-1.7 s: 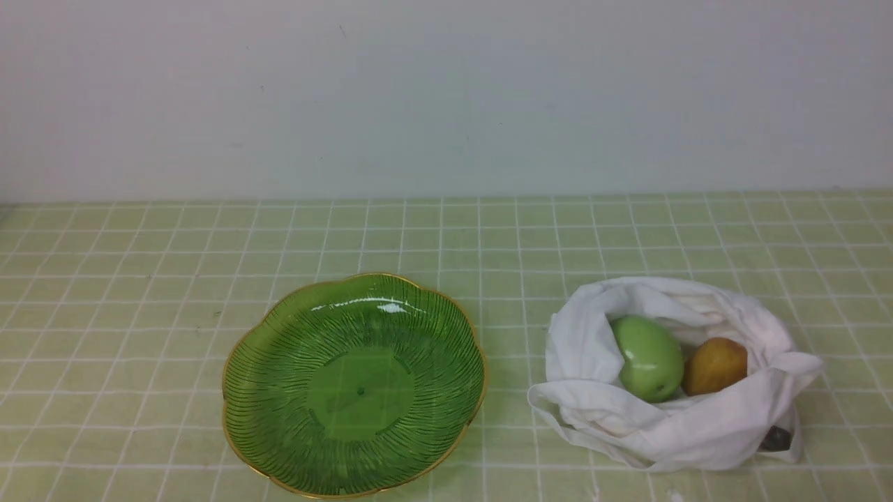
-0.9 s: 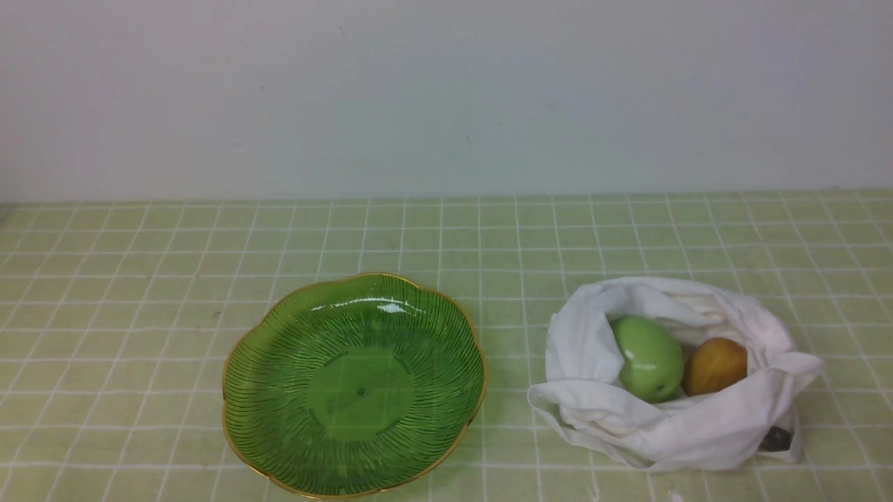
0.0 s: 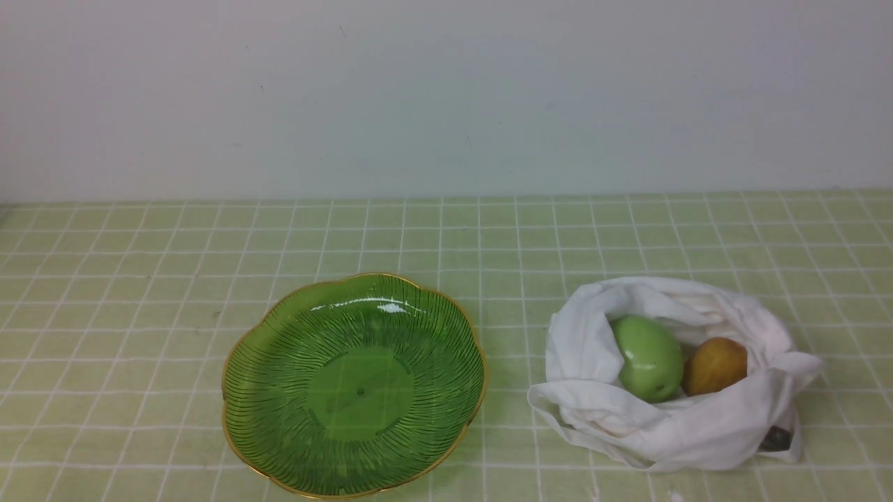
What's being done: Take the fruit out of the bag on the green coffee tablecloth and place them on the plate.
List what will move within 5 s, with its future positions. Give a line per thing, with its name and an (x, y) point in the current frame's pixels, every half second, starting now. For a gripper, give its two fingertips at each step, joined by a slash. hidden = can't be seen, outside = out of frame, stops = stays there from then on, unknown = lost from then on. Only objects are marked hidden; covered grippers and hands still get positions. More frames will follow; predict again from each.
green apple: (643, 358) (643, 358) (643, 358) (643, 358) (640, 359) (633, 359) (629, 356) (654, 338) (614, 301) (462, 304) (355, 371)
white cloth bag: (674, 374) (674, 374) (674, 374) (674, 374) (671, 374) (666, 373) (664, 371) (670, 385) (674, 393) stops
robot's right gripper: outside (852, 324)/(853, 324) (676, 312)/(692, 309) (627, 337)/(688, 329) (617, 338)/(678, 333) (596, 345)/(655, 332) (596, 353)/(651, 344) (627, 345)/(684, 331) (631, 272)/(692, 259) (406, 298)/(464, 274) (324, 371)/(377, 346)

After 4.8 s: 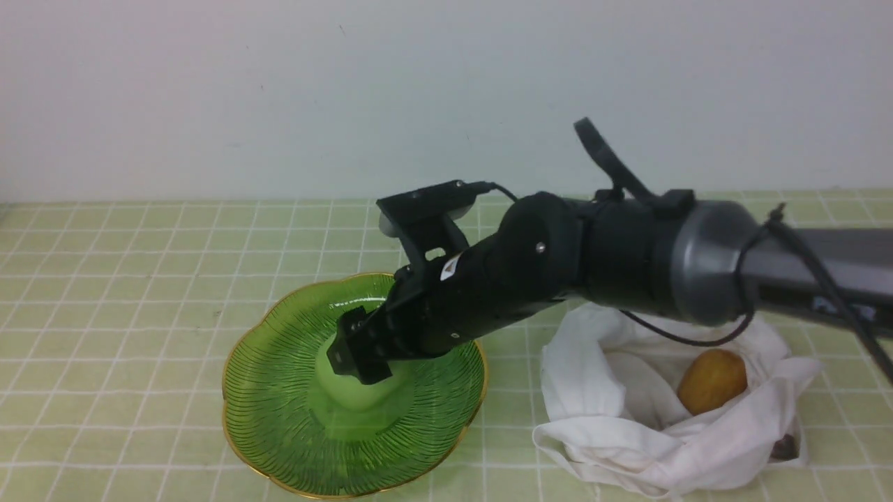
green apple: (357, 367) (351, 377) (345, 387) (316, 393) (295, 401) (293, 414) (301, 417) (286, 414) (287, 419) (292, 427) (290, 417)
robot's right gripper: (337, 358)/(392, 331) (316, 382)/(376, 355) (347, 321)/(403, 294) (618, 160)/(618, 160) (826, 260)/(826, 260) (889, 261)/(889, 261) outside outside outside stops

